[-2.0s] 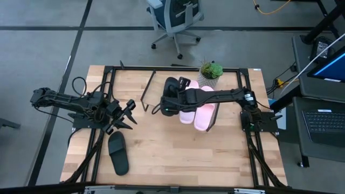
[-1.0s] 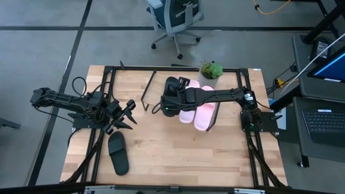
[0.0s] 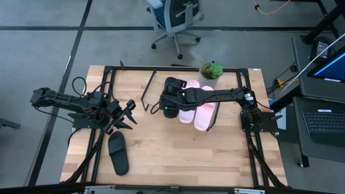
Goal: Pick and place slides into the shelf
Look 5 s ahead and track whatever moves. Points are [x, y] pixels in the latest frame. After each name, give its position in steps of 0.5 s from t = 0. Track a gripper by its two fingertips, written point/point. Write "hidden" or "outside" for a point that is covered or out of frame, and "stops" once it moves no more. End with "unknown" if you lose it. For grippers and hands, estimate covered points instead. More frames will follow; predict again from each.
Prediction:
robot's left gripper: [136, 124]/[133, 129] [136, 124]/[133, 129] [141, 118]/[139, 123] [145, 110]/[144, 115] [145, 111]/[145, 113] [146, 107]/[145, 109] [156, 91]/[156, 91] [165, 86]/[165, 86] [161, 85]/[161, 85] stops
robot's right gripper: [170, 97]/[171, 92] [165, 96]/[167, 89] [174, 99]/[174, 99] [181, 118]/[181, 118] [173, 135]/[173, 135] [179, 136]/[179, 136] [190, 127]/[190, 127] [193, 125]/[193, 125] [208, 119]/[208, 119] [219, 123]/[219, 123] [219, 122]/[219, 121]

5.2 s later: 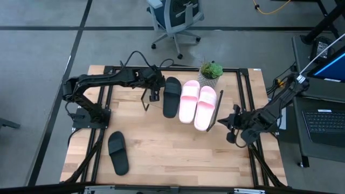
robot's left gripper: [162, 86]/[162, 86] [164, 86]/[164, 86] [167, 86]/[167, 86] [166, 86]/[166, 86] [167, 86]/[167, 86] [169, 90]/[169, 90] [163, 76]/[163, 76] [159, 88]/[159, 88] [146, 98]/[146, 98] [138, 112]/[138, 112] [135, 119]/[135, 119]
robot's right gripper: [218, 121]/[218, 121] [213, 123]/[213, 123] [213, 123]/[213, 123] [216, 122]/[216, 122] [217, 121]/[217, 121] [215, 123]/[215, 123] [215, 122]/[215, 122] [218, 131]/[218, 131] [219, 129]/[219, 129] [209, 134]/[209, 134] [194, 146]/[194, 146]

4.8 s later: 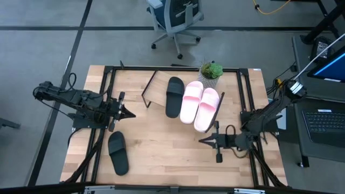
robot's left gripper: [136, 117]/[136, 117] [132, 124]/[132, 124] [130, 128]/[130, 128] [130, 129]/[130, 129] [129, 132]/[129, 132] [128, 133]/[128, 133] [125, 135]/[125, 135] [120, 142]/[120, 142] [118, 142]/[118, 142] [114, 149]/[114, 149] [115, 155]/[115, 155]
robot's right gripper: [199, 141]/[199, 141] [185, 154]/[185, 154] [169, 155]/[169, 155] [158, 157]/[158, 157] [145, 158]/[145, 158] [141, 156]/[141, 156] [143, 149]/[143, 149] [143, 153]/[143, 153] [154, 151]/[154, 150] stops

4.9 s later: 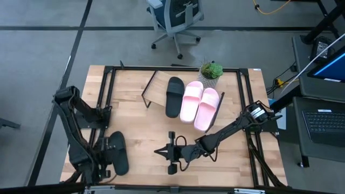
black slide sandal: [118, 153] [118, 153] [118, 153] [118, 153] [118, 153] [119, 153] [121, 153] [124, 152] [129, 141] [135, 124] [142, 106]
robot's left gripper: [115, 157]/[115, 157] [115, 154]/[115, 154] [115, 152]/[115, 156] [116, 150]/[117, 155] [114, 146]/[114, 151] [115, 146]/[116, 150] [116, 148]/[116, 148] [119, 145]/[119, 145] [130, 141]/[130, 141] [139, 124]/[139, 124] [139, 97]/[139, 97]
robot's right gripper: [154, 152]/[154, 151] [154, 152]/[154, 151] [154, 152]/[154, 151] [154, 152]/[154, 152] [155, 152]/[155, 152] [155, 153]/[155, 152] [155, 154]/[155, 154] [156, 159]/[156, 158] [160, 165]/[160, 164] [169, 168]/[169, 168] [173, 165]/[173, 165]

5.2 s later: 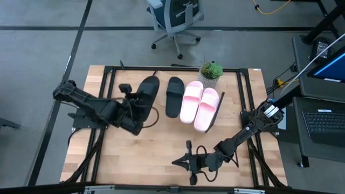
black slide sandal: [144, 99] [148, 93] [151, 88] [157, 86] [157, 86] [157, 88] stops
robot's left gripper: [142, 92]/[142, 92] [148, 85]/[148, 85] [151, 79]/[151, 79] [154, 76]/[154, 76] [155, 77]/[155, 77] [157, 80]/[157, 80] [160, 86]/[160, 86] [161, 86]/[161, 87] [161, 86]/[162, 90] [160, 84]/[162, 89] [154, 86]/[155, 92]

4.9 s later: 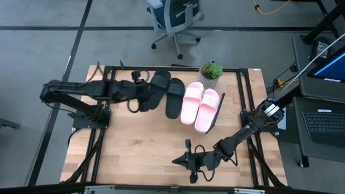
robot's left gripper: [155, 85]/[157, 91] [146, 92]/[147, 98] [133, 94]/[133, 100] [125, 102]/[124, 108] [133, 114]/[131, 120] [137, 117]/[134, 123] stops
robot's right gripper: [172, 162]/[172, 162] [177, 159]/[177, 158] [191, 151]/[191, 151] [200, 144]/[199, 143] [208, 137]/[208, 137] [208, 138]/[208, 137] [214, 130]/[214, 130] [216, 129]/[216, 129] [216, 130]/[216, 129] [217, 125]/[217, 124] [219, 124]/[219, 124]

